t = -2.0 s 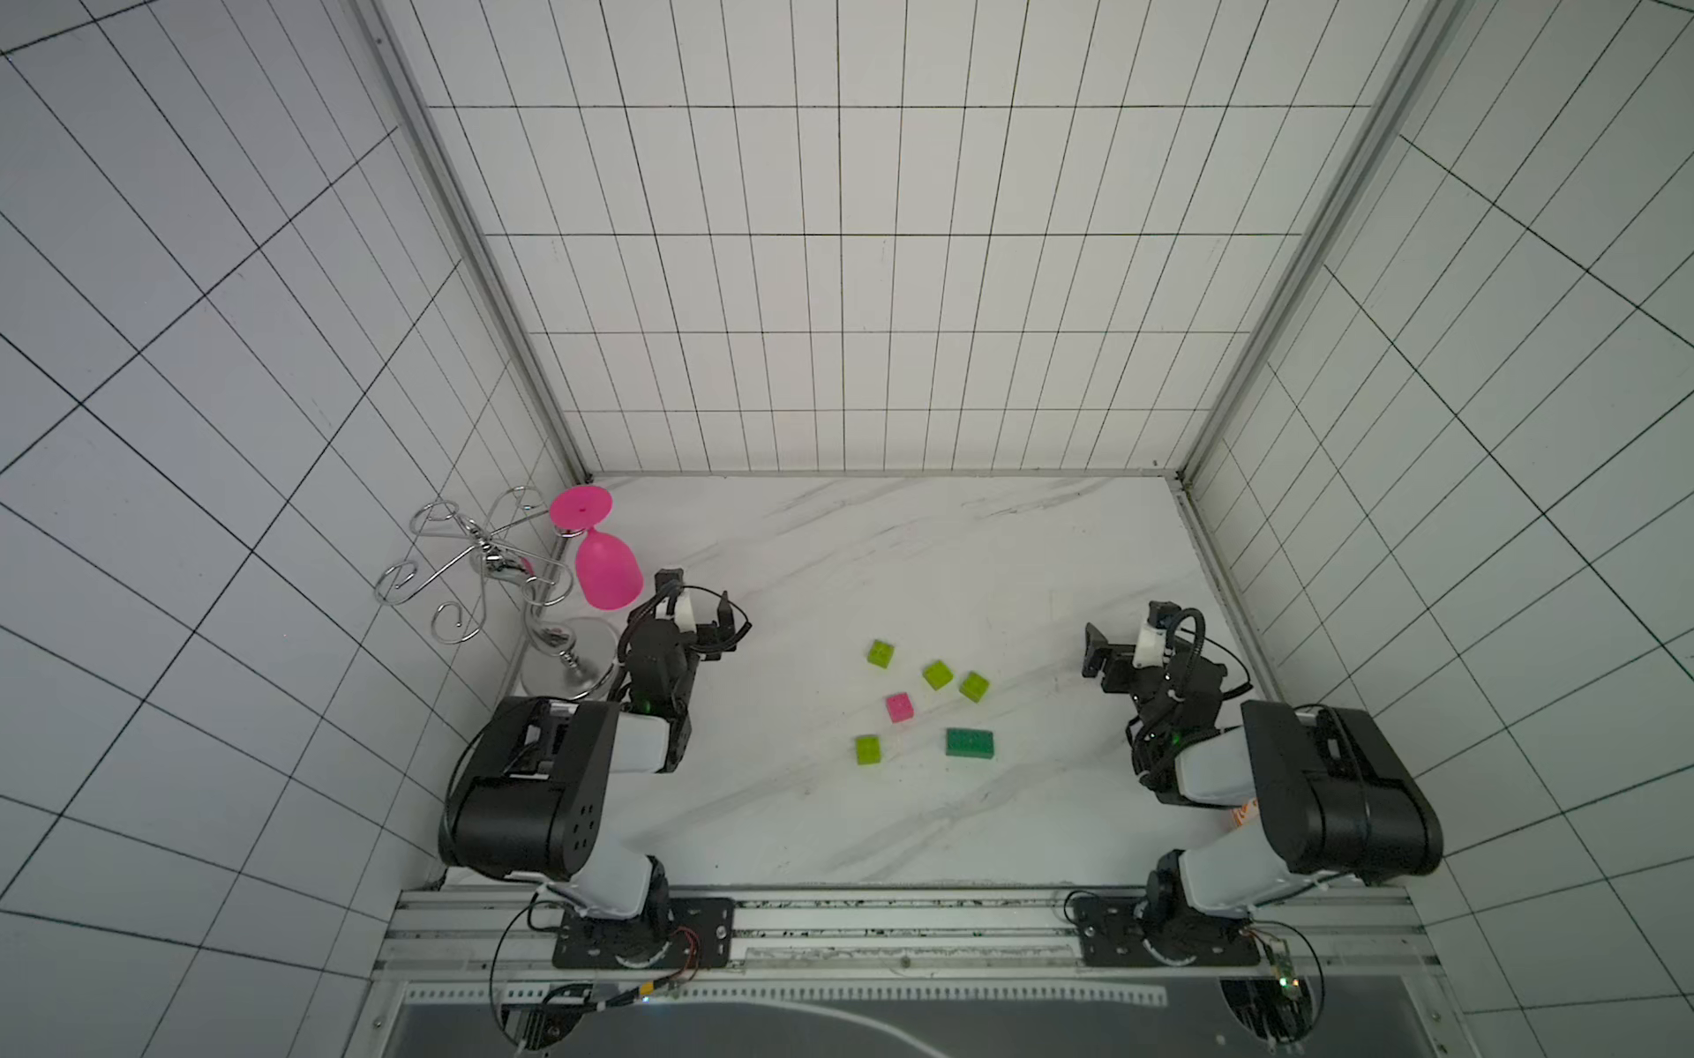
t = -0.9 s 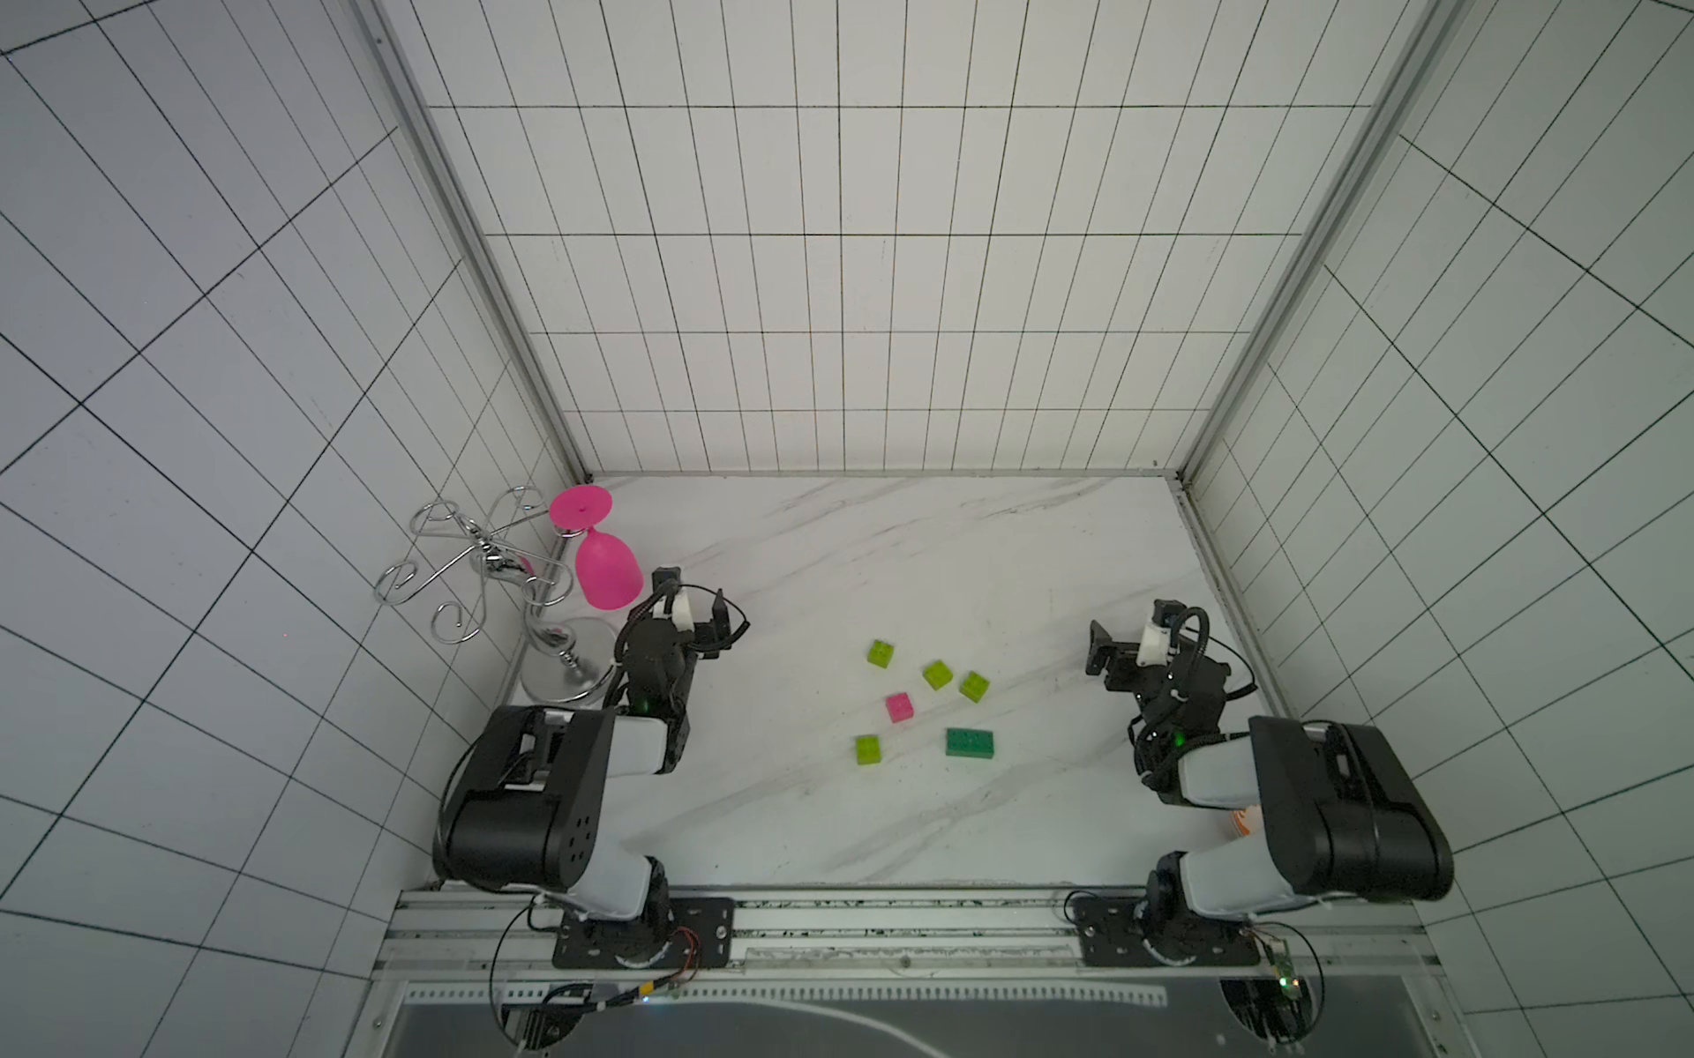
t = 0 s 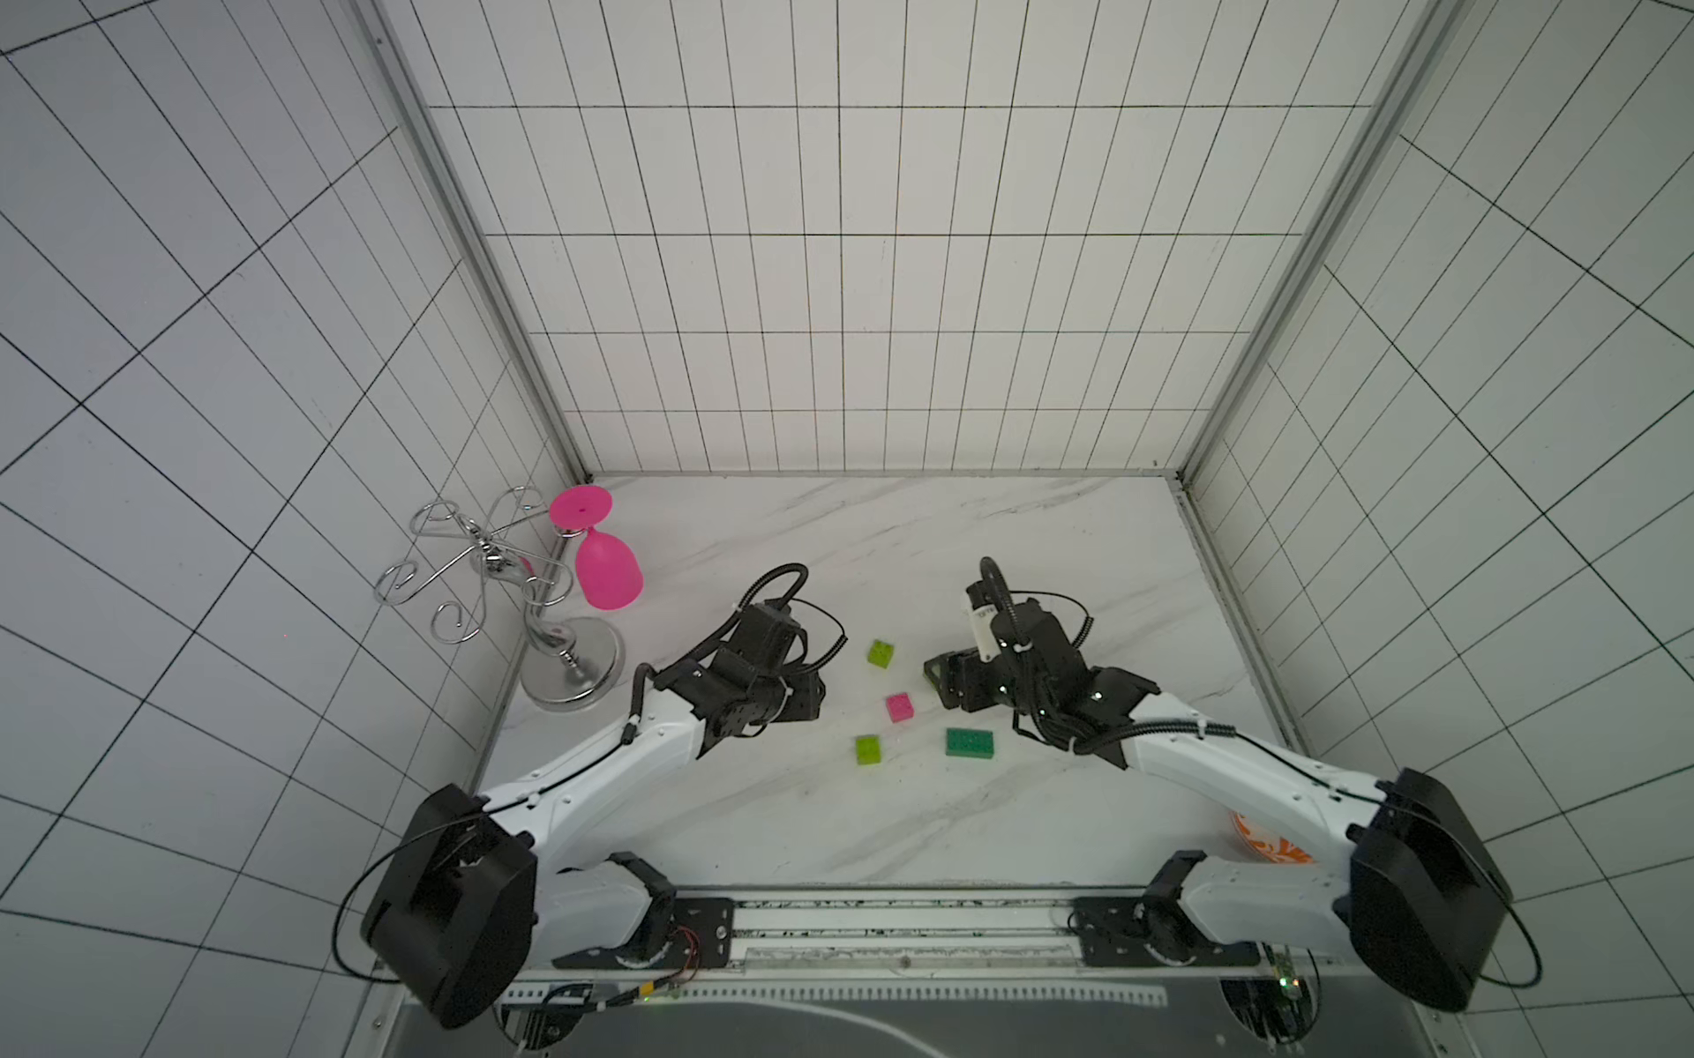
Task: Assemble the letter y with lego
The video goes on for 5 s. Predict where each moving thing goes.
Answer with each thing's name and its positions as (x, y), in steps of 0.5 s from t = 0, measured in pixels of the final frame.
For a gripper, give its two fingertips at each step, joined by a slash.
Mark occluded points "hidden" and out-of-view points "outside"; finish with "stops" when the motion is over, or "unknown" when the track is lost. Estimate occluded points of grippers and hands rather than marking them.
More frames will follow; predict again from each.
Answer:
left gripper: (821, 688)/(802, 672) (799, 717)/(783, 696) (802, 725)/(786, 701) (802, 726)/(787, 703) (802, 727)/(788, 706) (804, 731)/(791, 710) (807, 735)/(794, 714) (808, 734)/(796, 715) (809, 734)/(798, 716) (810, 733)/(799, 717) (825, 742)/(814, 724)
right gripper: (926, 674)/(956, 656) (892, 698)/(916, 674) (892, 714)/(911, 690) (891, 714)/(908, 692) (890, 714)/(906, 693) (889, 714)/(904, 694) (889, 714)/(903, 696) (889, 714)/(903, 696) (889, 714)/(903, 696) (889, 714)/(903, 696) (886, 727)/(897, 708)

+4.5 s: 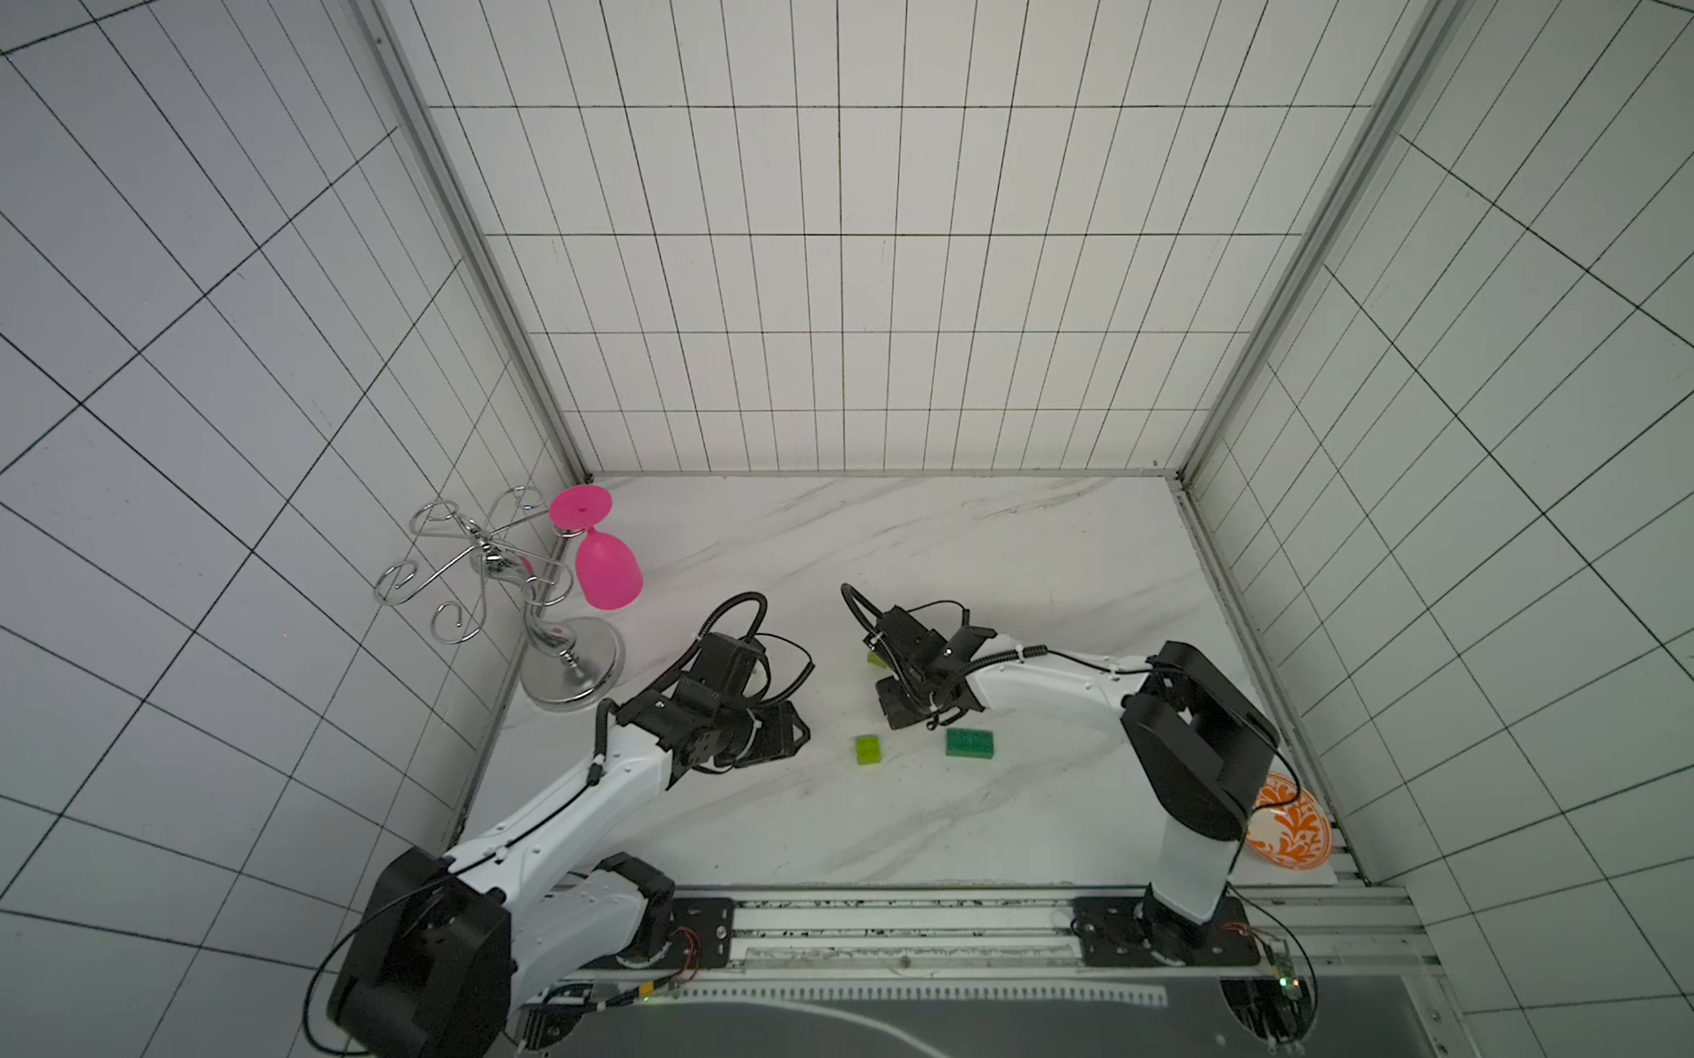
left gripper: (810, 733)/(799, 717) (825, 742)/(814, 724) (840, 752)/(828, 732) (853, 759)/(839, 738) stops
right gripper: (889, 714)/(903, 696) (886, 727)/(897, 708) (882, 741)/(891, 720) (879, 752)/(887, 730) (879, 754)/(887, 733) (876, 754)/(883, 733) (872, 754)/(880, 733) stops

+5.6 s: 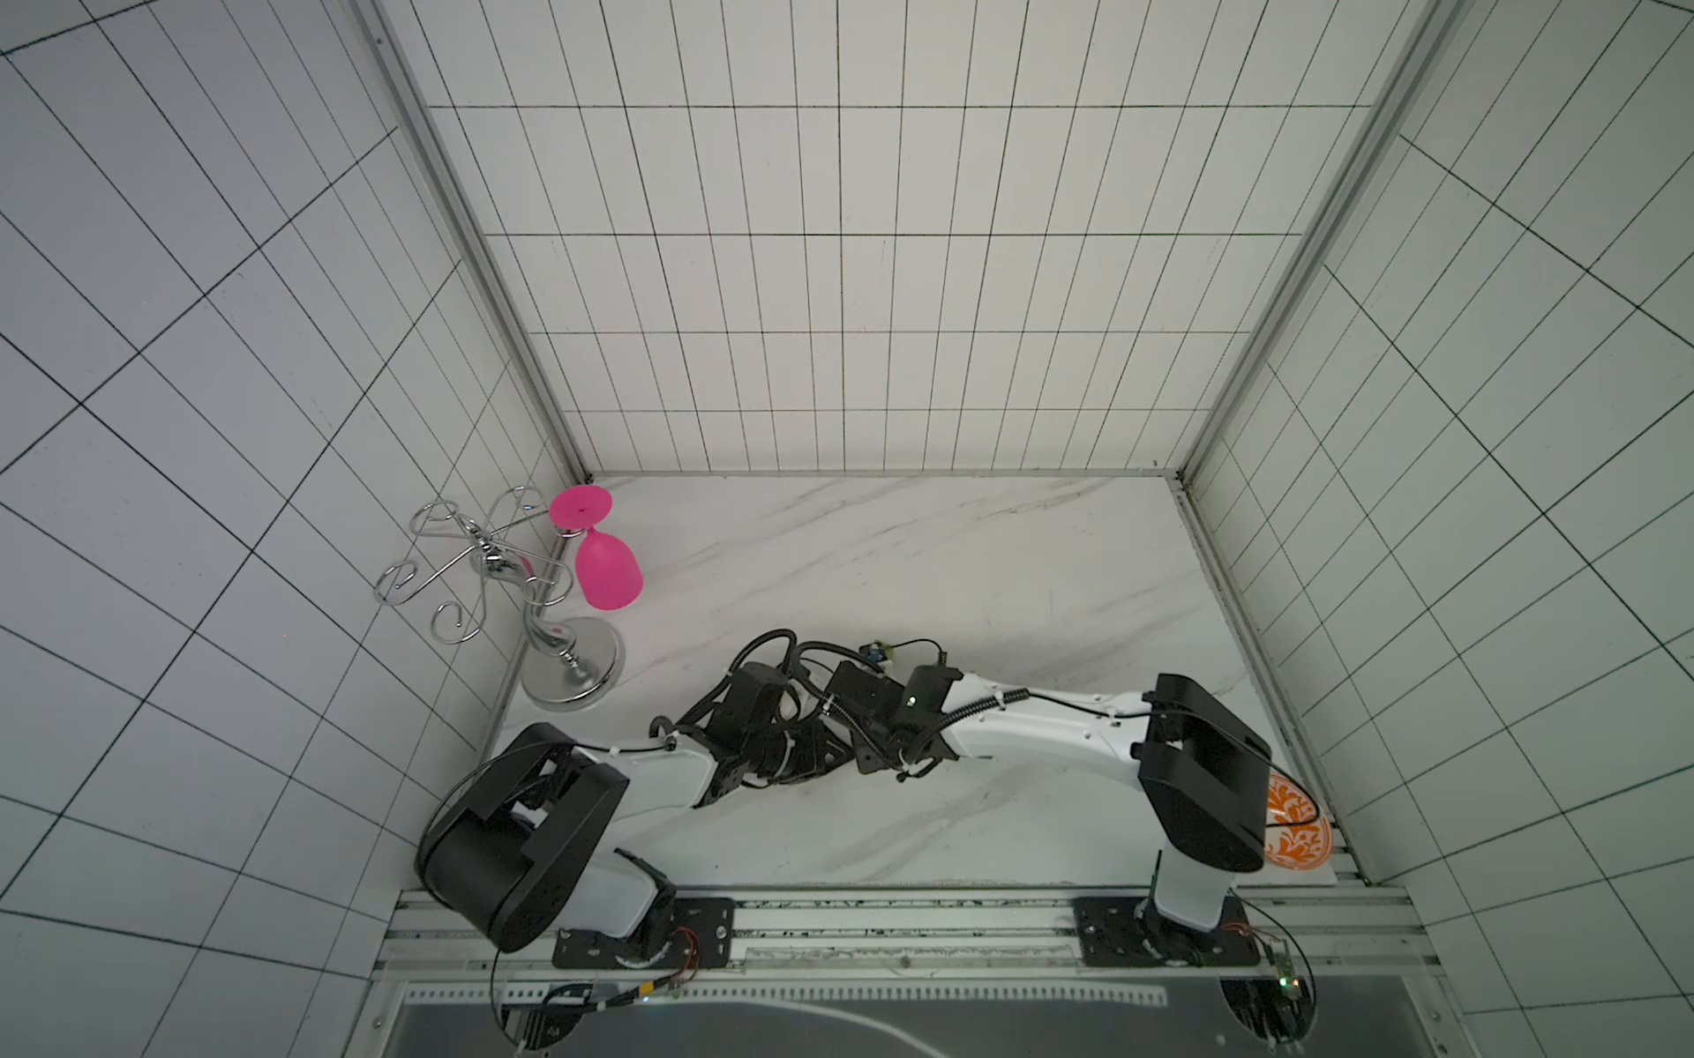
left gripper: (860, 754)/(850, 735) (863, 741)/(852, 730) (878, 746)/(870, 735) (881, 738)/(873, 727) (884, 740)/(876, 730) (883, 742)/(875, 732) (879, 742)/(871, 733) (859, 733)/(851, 725) (825, 714)/(818, 706) stops
right gripper: (863, 759)/(873, 738) (870, 752)/(879, 726) (893, 744)/(896, 715) (884, 749)/(887, 714) (886, 746)/(887, 709) (885, 747)/(885, 710) (884, 748)/(884, 712) (881, 726)/(881, 692) (870, 677)/(880, 650) (864, 660)/(887, 647) (864, 658)/(891, 651)

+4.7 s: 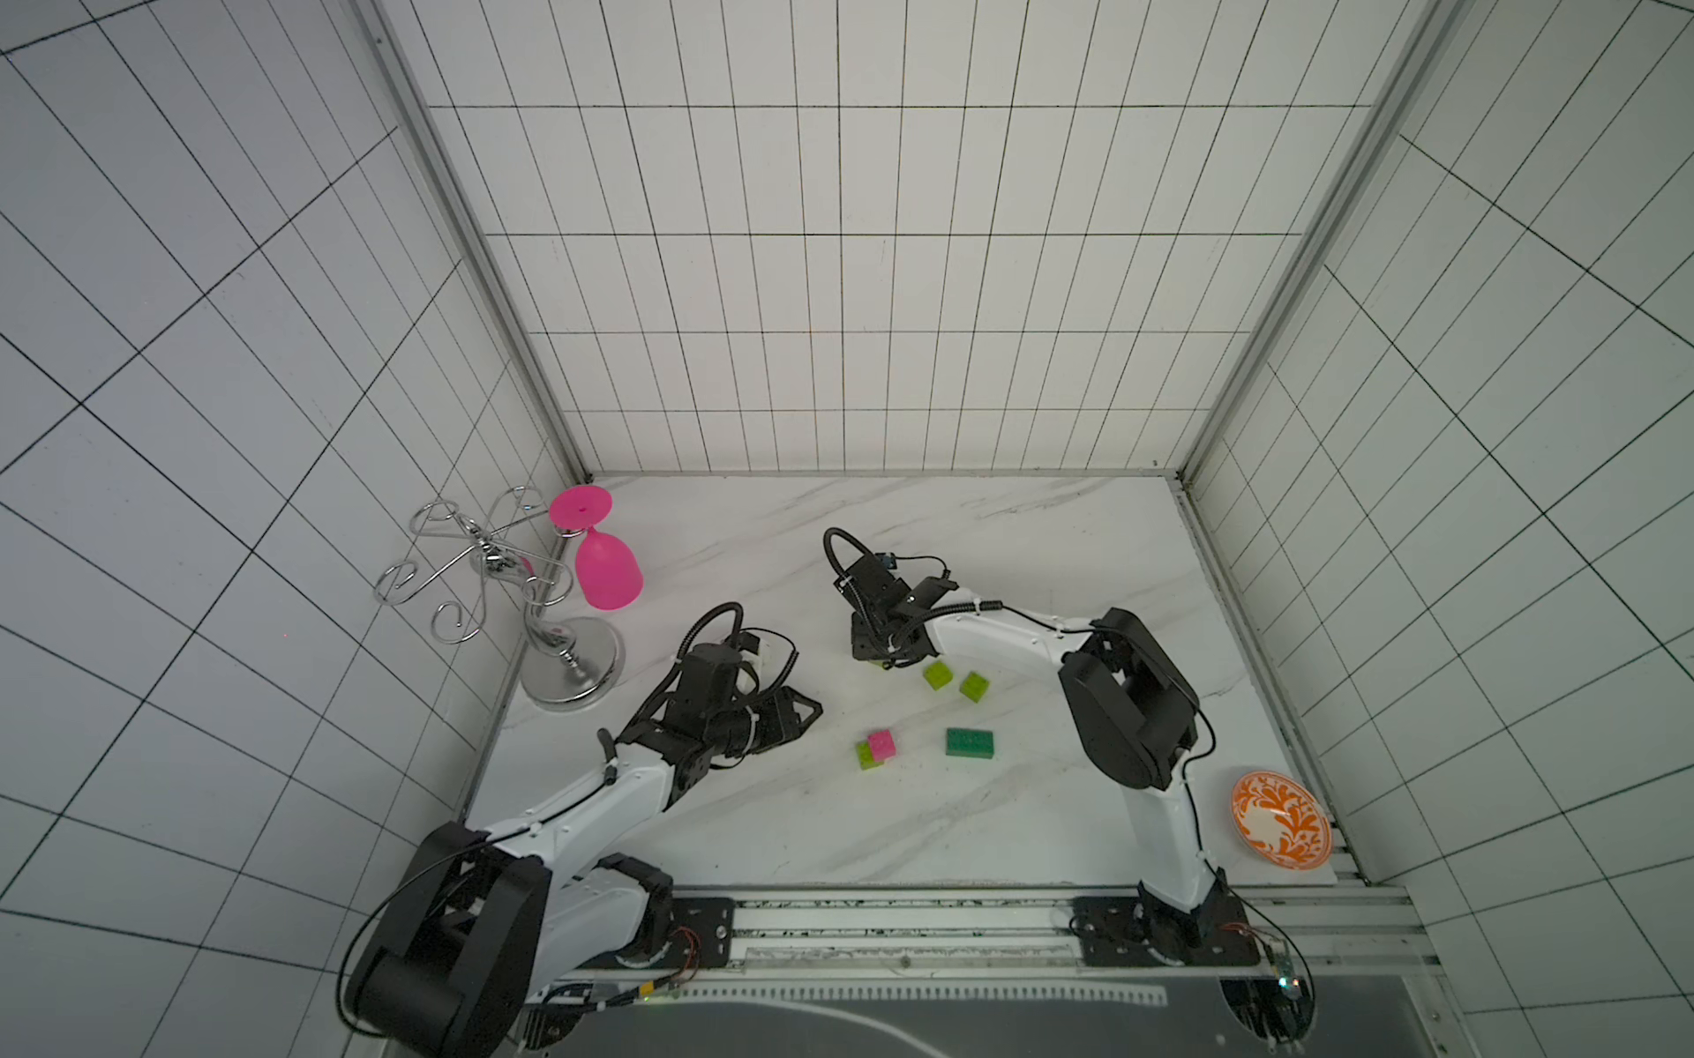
lime square lego brick: (881, 653) hidden hidden hidden (887, 690) hidden hidden hidden hidden hidden hidden
left gripper: (823, 709)/(815, 701) (826, 706)/(818, 698) (826, 706)/(818, 698) (826, 706)/(818, 698) (825, 707)/(817, 699) (822, 713)/(815, 705) (821, 717)/(815, 709) (821, 717)/(815, 709) (827, 728)/(820, 720) (836, 742)/(828, 734) (853, 752)/(847, 744)
right gripper: (863, 656)/(889, 648) (865, 659)/(892, 653) (867, 675)/(893, 669) (873, 688)/(899, 682) (890, 698)/(911, 689) (872, 722)/(895, 708) (869, 713)/(896, 703) (871, 706)/(897, 698) (871, 706)/(897, 698) (872, 708)/(898, 700) (883, 724)/(903, 712)

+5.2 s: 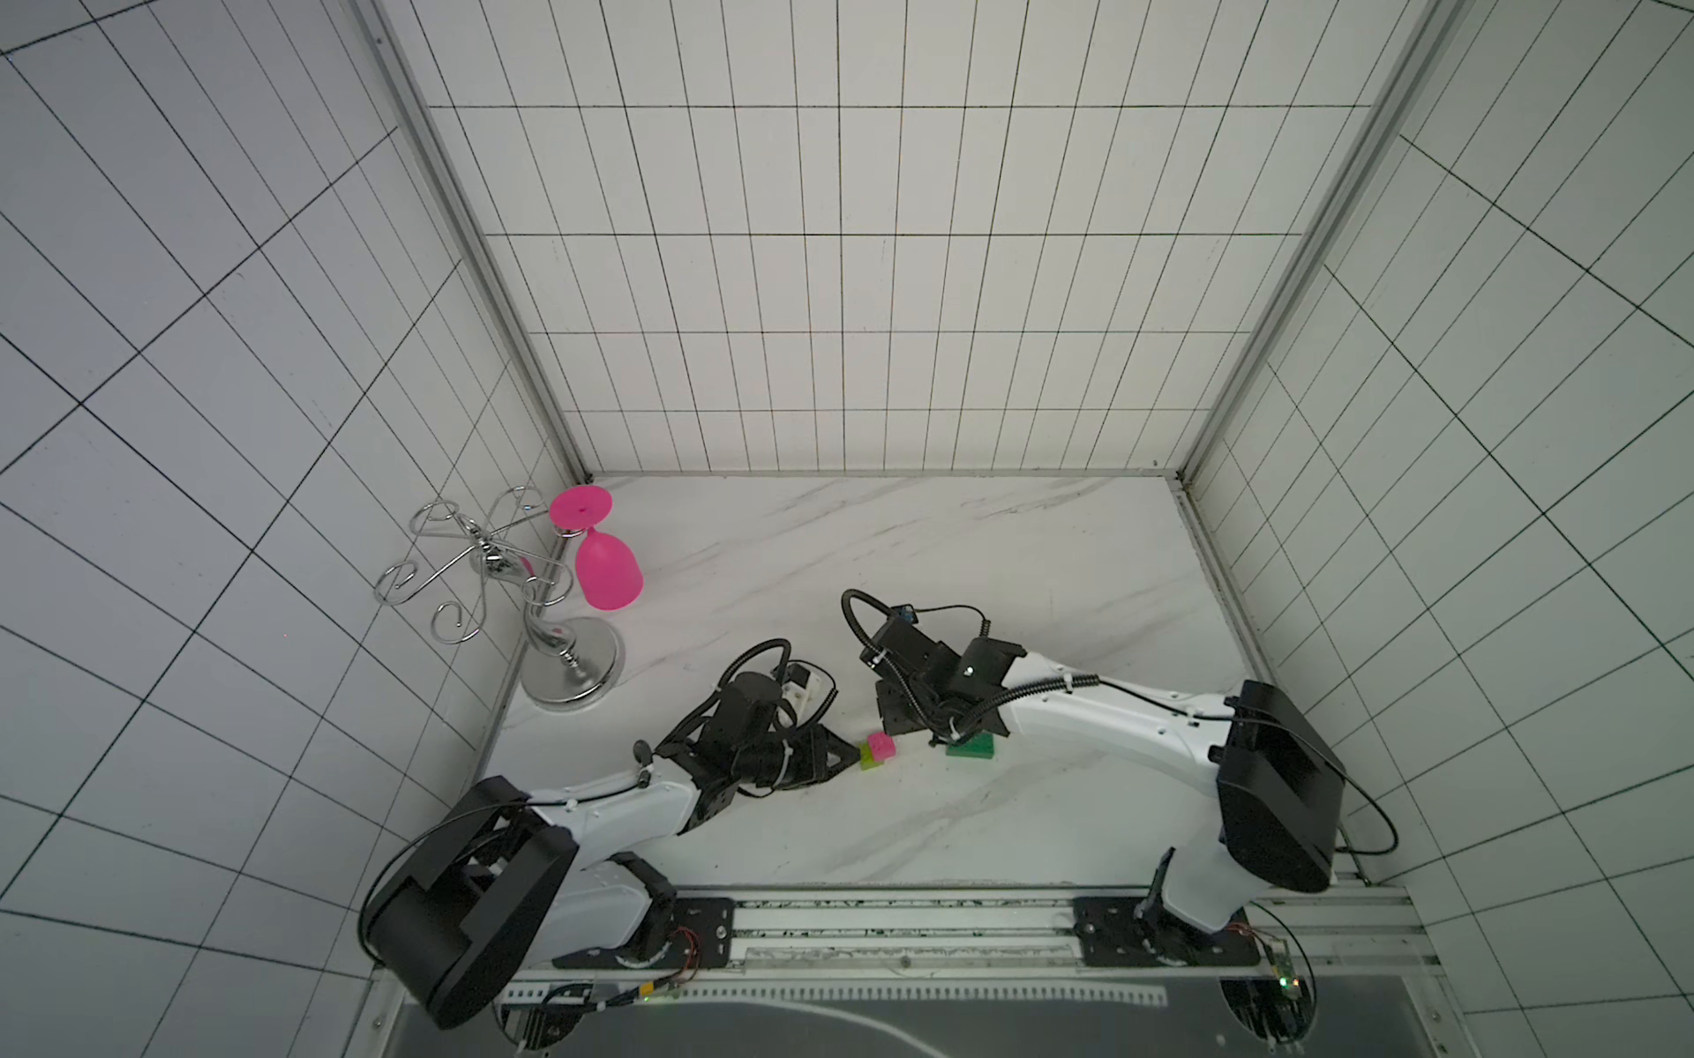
right gripper: (887, 730)/(905, 717) (895, 735)/(911, 720) (904, 739)/(917, 722) (911, 743)/(921, 725) (909, 745)/(919, 726) (900, 755)/(910, 736) (888, 769)/(896, 748) (884, 764)/(892, 743) stops

